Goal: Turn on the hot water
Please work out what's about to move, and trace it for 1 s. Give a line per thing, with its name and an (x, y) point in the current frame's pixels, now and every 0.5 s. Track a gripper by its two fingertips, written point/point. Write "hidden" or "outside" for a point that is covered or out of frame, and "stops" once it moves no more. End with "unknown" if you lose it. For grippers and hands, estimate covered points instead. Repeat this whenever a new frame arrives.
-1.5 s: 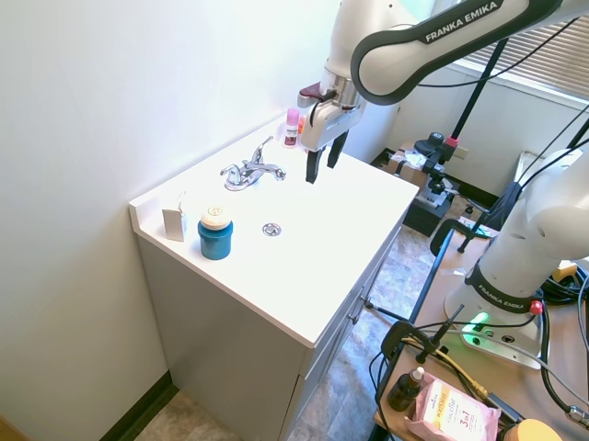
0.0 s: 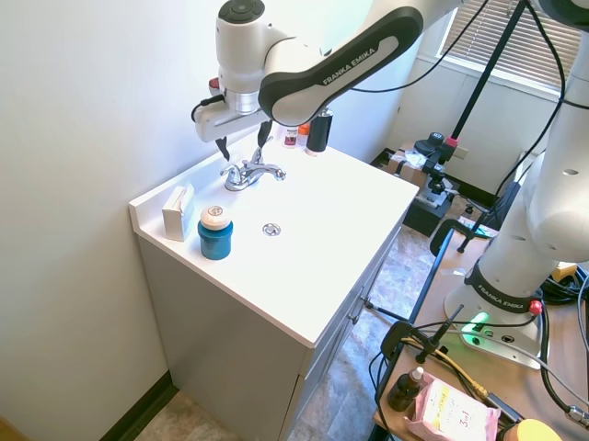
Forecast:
robot gripper: (228, 161)/(260, 148) (224, 170)/(255, 157) (226, 174)/(257, 162)

